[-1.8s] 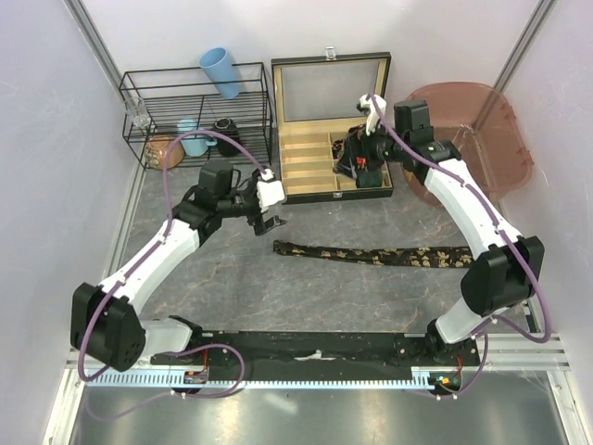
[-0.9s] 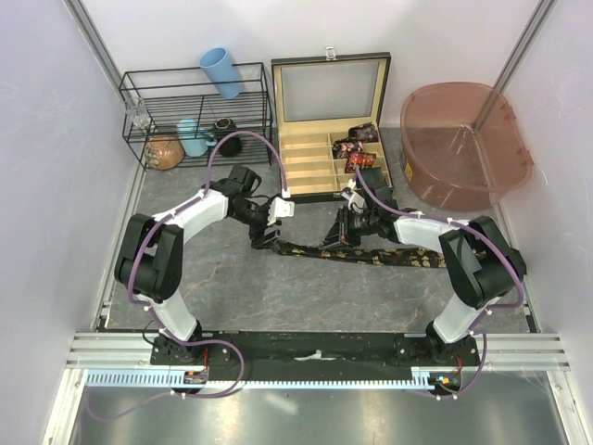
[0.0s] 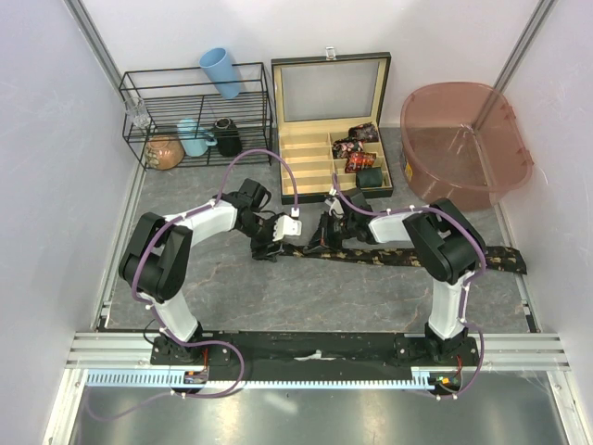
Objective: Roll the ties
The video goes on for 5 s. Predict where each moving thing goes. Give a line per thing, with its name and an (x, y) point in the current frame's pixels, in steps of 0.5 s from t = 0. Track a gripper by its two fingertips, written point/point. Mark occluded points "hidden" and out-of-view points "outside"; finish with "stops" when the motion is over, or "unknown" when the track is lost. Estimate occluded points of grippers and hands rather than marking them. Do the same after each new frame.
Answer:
robot's left gripper: (279, 241)/(277, 260) (280, 244)/(279, 255) (296, 241)/(295, 252) (304, 243)/(302, 253) (304, 241)/(303, 251) (306, 240)/(305, 249) (307, 240)/(306, 249) (308, 239)/(307, 248) (304, 232)/(302, 250) (298, 228)/(297, 249) (301, 240)/(299, 248)
robot's right gripper: (305, 251)/(305, 251) (303, 249)/(303, 249) (303, 249)/(303, 249) (305, 249)/(305, 249) (307, 237)/(313, 240) (305, 240)/(311, 244) (307, 238)/(310, 240) (309, 242)/(311, 244) (314, 248)/(314, 248) stops

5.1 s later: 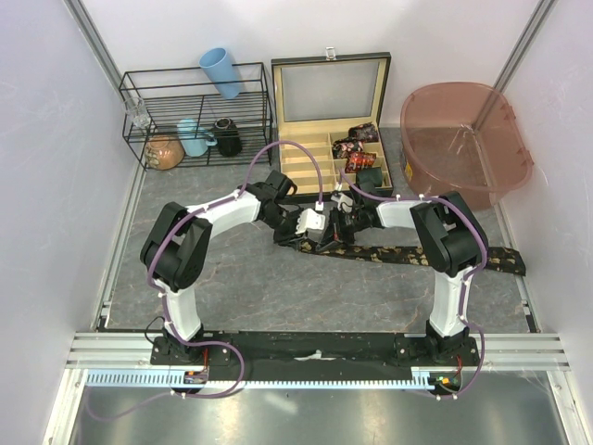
robot's left gripper: (302, 241)/(300, 248) (314, 241)/(313, 249) (311, 243)/(310, 250) (311, 243)/(310, 249) (311, 243)/(310, 250) (310, 238)/(308, 254) (304, 222)/(303, 243) (294, 240)/(295, 261) (300, 238)/(304, 260) (301, 252)/(305, 272) (307, 259)/(309, 268)
robot's right gripper: (318, 249)/(318, 249) (318, 249)/(318, 249) (319, 242)/(323, 245) (313, 238)/(318, 242) (316, 245)/(318, 247) (320, 247)/(320, 247) (322, 248)/(322, 248) (314, 262)/(314, 262) (318, 266)/(318, 266) (324, 266)/(324, 266) (324, 266)/(324, 266)

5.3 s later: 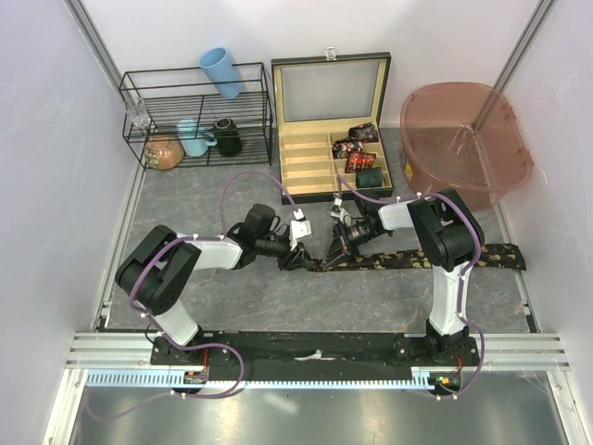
black tie with gold floral pattern: (416, 260) (419, 260) (420, 260) (422, 259) (423, 259) (425, 258) stops
robot's left gripper: (311, 258)/(312, 265) (325, 255)/(325, 262) (325, 256)/(326, 264) (316, 256)/(319, 269) (318, 258)/(319, 265) (329, 255)/(331, 263) (330, 255)/(332, 264) (332, 253)/(334, 260) (331, 252)/(332, 258) stops
robot's right gripper: (324, 266)/(324, 266) (325, 266)/(325, 266) (325, 266)/(325, 266) (330, 264)/(330, 264) (330, 263)/(330, 263) (330, 263)/(330, 263) (332, 262)/(332, 262) (332, 258)/(332, 258) (331, 254)/(333, 255) (336, 237)/(340, 241) (333, 243)/(338, 247)

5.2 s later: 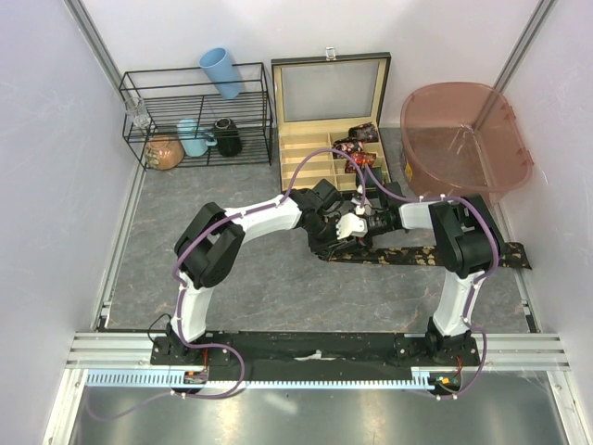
robot's left gripper: (329, 252)/(329, 257) (329, 252)/(329, 258) (329, 250)/(329, 261) (320, 246)/(322, 264) (324, 238)/(326, 264) (328, 244)/(330, 265) (329, 255)/(329, 258) (328, 247)/(329, 269) (332, 250)/(332, 265) (332, 257)/(332, 257) (330, 249)/(331, 266)

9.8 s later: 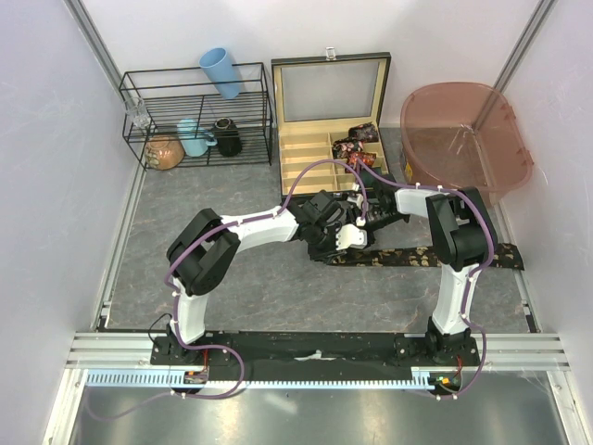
robot's left gripper: (329, 256)/(329, 262) (329, 256)/(329, 263) (330, 254)/(330, 264) (320, 244)/(322, 262) (336, 241)/(339, 259) (339, 250)/(342, 268) (346, 255)/(347, 261) (340, 250)/(341, 257) stops
robot's right gripper: (335, 249)/(339, 252) (335, 252)/(339, 255) (340, 257)/(340, 257) (348, 259)/(348, 259) (350, 259)/(350, 259) (350, 259)/(350, 259) (349, 259)/(349, 259) (345, 251)/(348, 252) (345, 249)/(350, 253) (342, 249)/(346, 253) (341, 247)/(345, 251)

